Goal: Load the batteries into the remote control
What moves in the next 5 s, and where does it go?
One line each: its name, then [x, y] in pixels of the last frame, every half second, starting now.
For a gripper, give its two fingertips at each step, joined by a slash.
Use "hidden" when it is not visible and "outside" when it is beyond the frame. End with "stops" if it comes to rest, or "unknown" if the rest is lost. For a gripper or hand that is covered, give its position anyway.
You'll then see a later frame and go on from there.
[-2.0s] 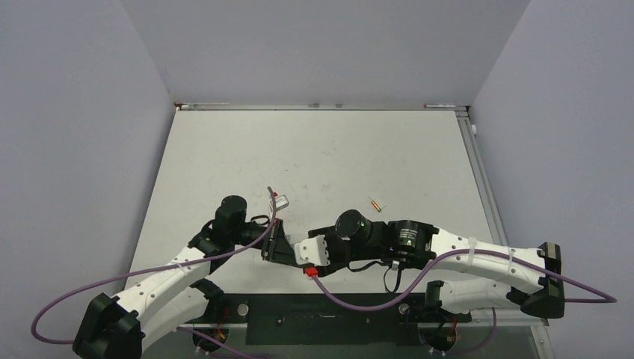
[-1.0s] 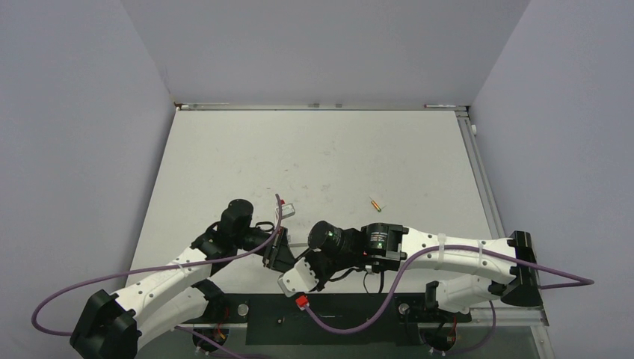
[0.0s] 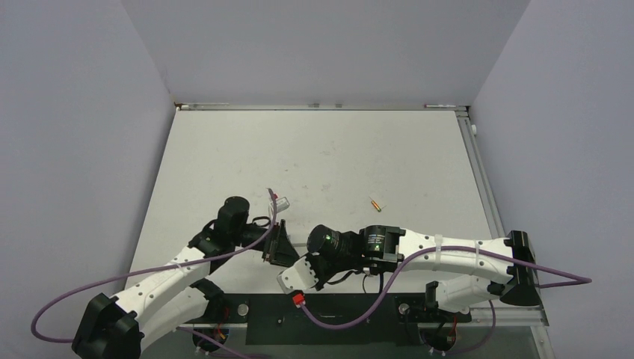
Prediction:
robot's left gripper: [301, 266]/[305, 264] [284, 241]/[292, 236] [274, 236]/[287, 228] [269, 236]/[284, 227] [269, 237]/[284, 228] stops
robot's right gripper: [311, 263]/[308, 257] [323, 238]/[322, 232] stops

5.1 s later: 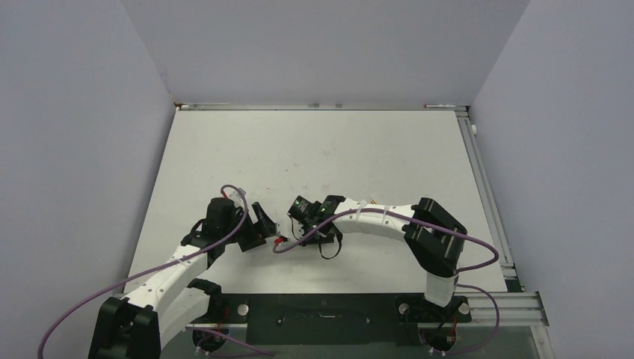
robot's left gripper: [266, 240]/[282, 230] [269, 240]/[285, 230] [271, 240]/[284, 232] [277, 238]/[285, 234] stops
robot's right gripper: [324, 238]/[323, 231] [316, 227]/[316, 218] [323, 218]/[328, 213] [327, 216]/[334, 212] [321, 226]/[328, 224] stops

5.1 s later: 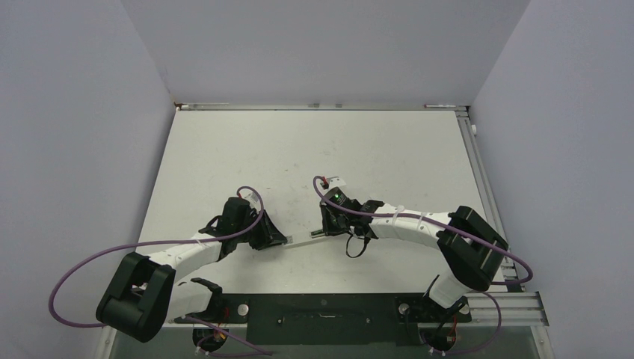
robot's left gripper: [281, 241]/[286, 238] [281, 241]/[286, 238] [281, 241]/[286, 238] [281, 241]/[286, 238] [281, 241]/[286, 238] [281, 240]/[286, 238] [281, 240]/[286, 237] [278, 241]/[288, 236] [285, 254]/[297, 248] [291, 252]/[302, 245] [294, 245]/[305, 239]
robot's right gripper: [324, 228]/[330, 227] [322, 226]/[327, 225] [322, 228]/[326, 227] [322, 228]/[325, 227] [321, 230]/[324, 229] [317, 230]/[320, 229] [317, 233]/[321, 232] [322, 219]/[332, 216] [325, 216]/[331, 214] [324, 222]/[327, 221] [325, 231]/[328, 230]

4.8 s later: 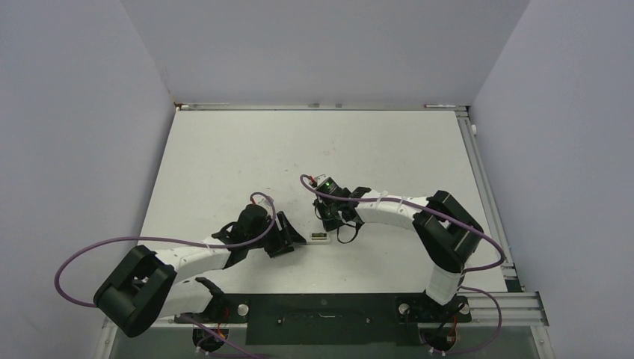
robot's left gripper: [293, 247]/[305, 240] [294, 241]/[306, 235] [292, 239]/[304, 233] [285, 239]/[297, 234] [285, 240]/[297, 234] [285, 240]/[297, 234] [285, 240]/[298, 234] [291, 235]/[303, 230] [302, 232]/[312, 228] [320, 234]/[330, 232] [327, 237]/[337, 237]
robot's right gripper: [325, 227]/[328, 226] [322, 244]/[325, 243] [318, 244]/[326, 240] [314, 249]/[323, 244] [314, 248]/[319, 245] [314, 248]/[319, 246] [309, 254]/[318, 249] [306, 254]/[316, 249] [314, 250]/[325, 245] [338, 228]/[349, 225] [364, 211]/[376, 211]

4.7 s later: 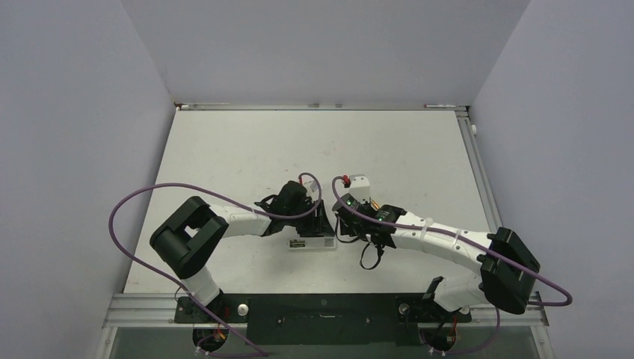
robot's left gripper: [324, 235]/[334, 234] [325, 236]/[337, 236] [313, 228]/[328, 229] [298, 227]/[315, 227] [295, 232]/[312, 233] [295, 233]/[312, 233] [295, 233]/[312, 233] [286, 231]/[304, 231] [270, 228]/[287, 223] [265, 235]/[282, 228] [259, 237]/[276, 228]
robot's right gripper: [345, 223]/[357, 222] [369, 207]/[383, 207] [370, 208]/[383, 208] [367, 206]/[379, 206] [366, 205]/[375, 205] [365, 206]/[370, 206] [363, 207]/[367, 207] [354, 214]/[358, 213] [338, 226]/[341, 224] [319, 235]/[321, 232] [312, 244]/[314, 240]

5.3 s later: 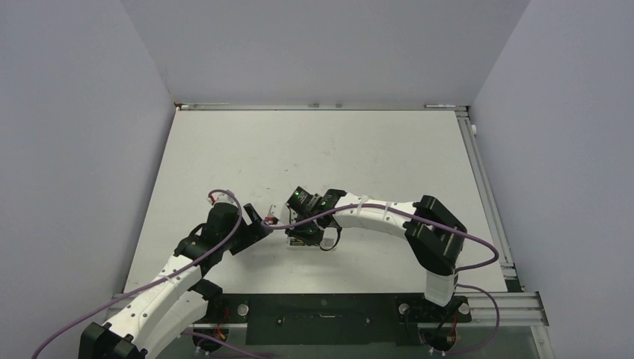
robot's left gripper: [251, 240]/[271, 229] [247, 242]/[268, 228] [246, 242]/[267, 228] [246, 242]/[268, 228] [253, 244]/[273, 231] [270, 244]/[285, 235] [284, 241]/[293, 236] [292, 246]/[299, 243] stops
robot's right gripper: [308, 244]/[309, 240] [304, 243]/[305, 238] [302, 246]/[303, 240] [301, 244]/[302, 237] [308, 236]/[311, 229] [326, 232]/[332, 227] [330, 231]/[334, 229] [326, 236]/[330, 234] [319, 241]/[324, 239] [311, 239]/[316, 238] [310, 241]/[314, 240]

